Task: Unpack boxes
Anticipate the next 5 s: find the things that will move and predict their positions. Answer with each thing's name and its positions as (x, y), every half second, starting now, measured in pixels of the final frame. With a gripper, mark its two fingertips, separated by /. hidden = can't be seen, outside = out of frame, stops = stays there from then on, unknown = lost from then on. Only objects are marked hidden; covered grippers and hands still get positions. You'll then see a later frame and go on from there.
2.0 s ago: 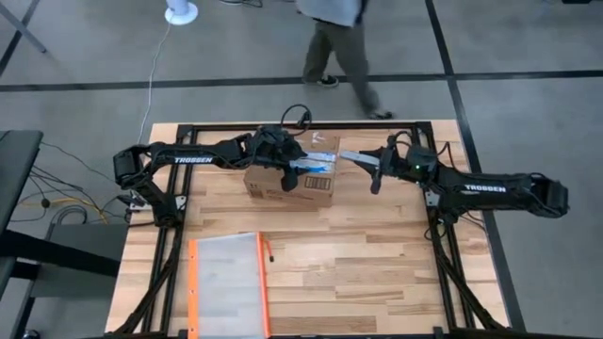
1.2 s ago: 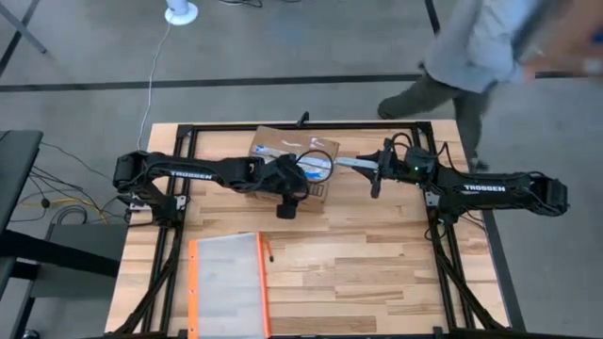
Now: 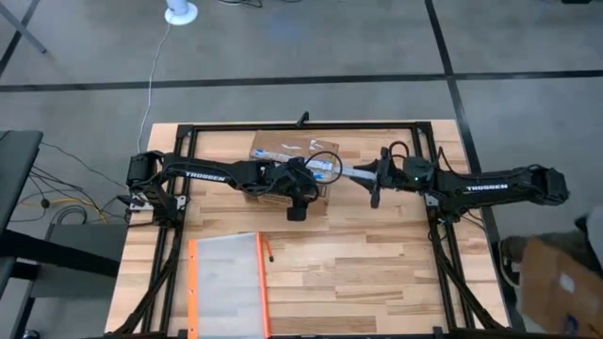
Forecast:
cardboard box with blue tape: (290, 169) (290, 171) (289, 174) (289, 176) (289, 178) (291, 179) (297, 175) (306, 166) (315, 157) stops
silver utility knife: (356, 173) (356, 178) (355, 182) (355, 184) (354, 185) (355, 186) (357, 192) (361, 206) (365, 220) (352, 219) (343, 223)
left gripper: (301, 186)/(301, 199) (301, 187)/(301, 200) (302, 188)/(301, 201) (300, 191)/(299, 204) (296, 195)/(295, 208) (298, 196)/(297, 209) (300, 194)/(300, 207) (303, 189)/(302, 202) (305, 184)/(305, 197) (301, 175)/(306, 188) (312, 173)/(316, 187)
right gripper: (353, 167)/(350, 177) (353, 171)/(349, 182) (352, 175)/(349, 186) (351, 178)/(349, 189) (352, 179)/(349, 190) (353, 180)/(350, 192) (354, 186)/(353, 198) (355, 201)/(356, 212) (357, 215)/(359, 227) (344, 214)/(345, 224) (334, 218)/(335, 228)

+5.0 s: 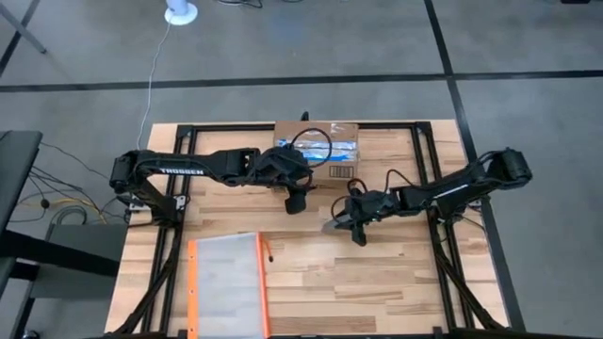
cardboard box with blue tape: (317, 155) (317, 155) (316, 155) (310, 162) (305, 169) (304, 171) (305, 171) (310, 174) (312, 173) (313, 176) (314, 179)
silver utility knife: (343, 223) (339, 229) (337, 244) stops
left gripper: (312, 173)/(316, 187) (310, 176)/(315, 190) (292, 164)/(299, 177) (289, 162)/(295, 172) (287, 161)/(290, 167) (281, 154)/(284, 158) (271, 172)/(273, 176) (285, 191)/(287, 195) (267, 148)/(269, 152) (269, 152)/(271, 156) (275, 170)/(277, 173)
right gripper: (334, 218)/(335, 228) (347, 222)/(348, 235) (353, 196)/(347, 210) (353, 180)/(348, 191) (353, 165)/(350, 171) (365, 159)/(363, 164) (350, 185)/(348, 189) (354, 156)/(352, 161) (374, 183)/(372, 188) (358, 191)/(356, 195) (356, 185)/(354, 190)

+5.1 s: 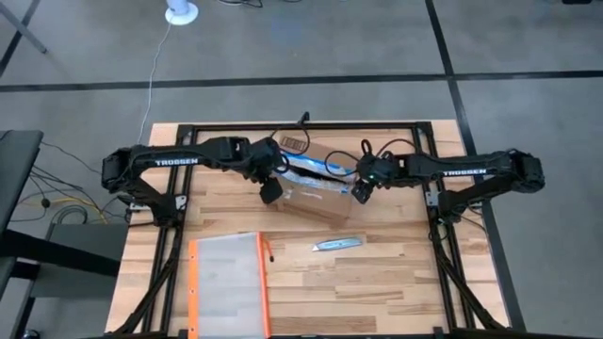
silver utility knife: (337, 244) (337, 244) (337, 244) (338, 245) (340, 246) (337, 230) (331, 202) (327, 185) stops
left gripper: (276, 173)/(278, 177) (276, 175)/(278, 179) (274, 176)/(276, 180) (274, 180)/(276, 183) (274, 182)/(276, 185) (285, 181)/(286, 188) (303, 179)/(302, 192) (317, 176)/(315, 192) (322, 173)/(320, 190) (323, 173)/(322, 190) (324, 178)/(323, 190)
right gripper: (357, 184)/(355, 188) (360, 190)/(358, 194) (368, 211)/(364, 218) (363, 234)/(359, 244) (353, 239)/(351, 250) (346, 225)/(344, 236) (340, 198)/(337, 209) (336, 182)/(333, 193) stops

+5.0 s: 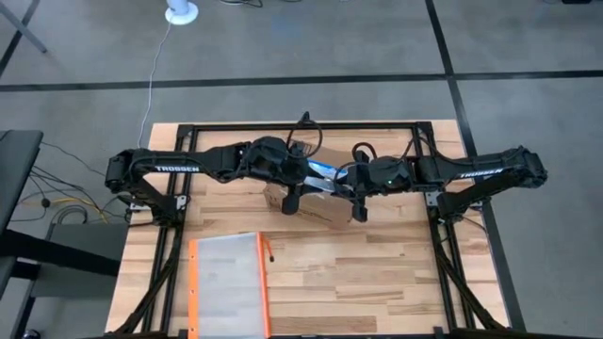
silver utility knife: (323, 185) (323, 168) (322, 151) (322, 142) (321, 143) (321, 144) (322, 148) (343, 157) (378, 170) (385, 176) (383, 181)
left gripper: (324, 178)/(323, 190) (322, 161)/(321, 174) (320, 143)/(320, 157) (319, 134)/(318, 148) (319, 136)/(318, 149) (319, 138)/(318, 150) (320, 141)/(318, 153) (318, 153)/(317, 167) (315, 170)/(314, 186) stops
right gripper: (334, 181)/(331, 194) (342, 164)/(338, 179) (350, 148)/(344, 165) (348, 138)/(343, 156) (333, 137)/(327, 156) (327, 137)/(321, 156) (327, 140)/(322, 155) (347, 150)/(343, 163) (381, 164)/(375, 175) (390, 170)/(384, 182) (387, 175)/(381, 186)

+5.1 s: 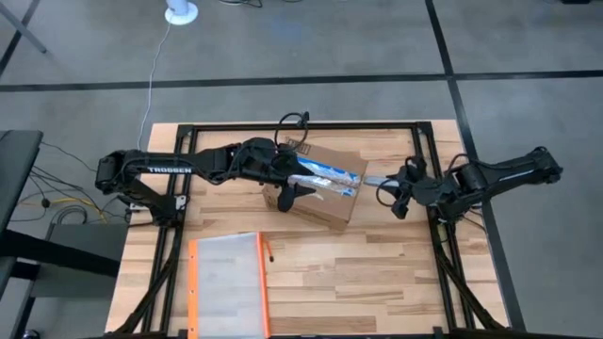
cardboard box with blue tape: (315, 183) (310, 184) (305, 185) (304, 186) (302, 187) (301, 183) (301, 176) stops
silver utility knife: (383, 182) (376, 184) (371, 186) (370, 186) (369, 188) (367, 197) (366, 208) (369, 213) (377, 218) (381, 216) (382, 215)
left gripper: (315, 174)/(316, 191) (309, 187)/(314, 204) (311, 200)/(316, 217) (311, 204)/(316, 221) (308, 206)/(312, 223) (306, 204)/(309, 221) (305, 201)/(308, 217) (320, 192)/(323, 210) (314, 184)/(317, 200) (303, 167)/(305, 182) (301, 161)/(303, 174)
right gripper: (386, 176)/(381, 187) (381, 178)/(376, 189) (376, 181)/(372, 192) (375, 182)/(371, 193) (374, 183)/(370, 195) (373, 192)/(369, 203) (371, 201)/(369, 213) (373, 207)/(372, 218) (376, 211)/(374, 227) (372, 199)/(365, 215) (368, 195)/(361, 211)

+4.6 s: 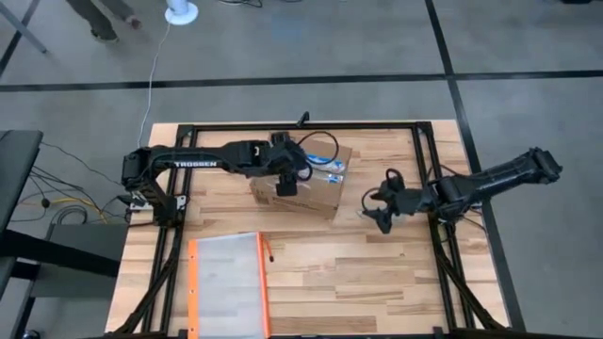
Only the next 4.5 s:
cardboard box with blue tape: (301, 175) (303, 172) (304, 169) (308, 171) (316, 181) (315, 192) stops
left gripper: (301, 163)/(302, 178) (301, 160)/(303, 174) (302, 158)/(303, 169) (305, 157)/(306, 167) (307, 161)/(308, 170) (303, 138)/(304, 146) (301, 150)/(301, 157) (299, 173)/(299, 179) (302, 185)/(302, 191) (304, 169)/(304, 175)
right gripper: (370, 196)/(363, 212) (368, 195)/(360, 210) (366, 193)/(357, 209) (363, 190)/(355, 205) (346, 172)/(337, 188) (338, 183)/(330, 200) (337, 188)/(330, 205) stops

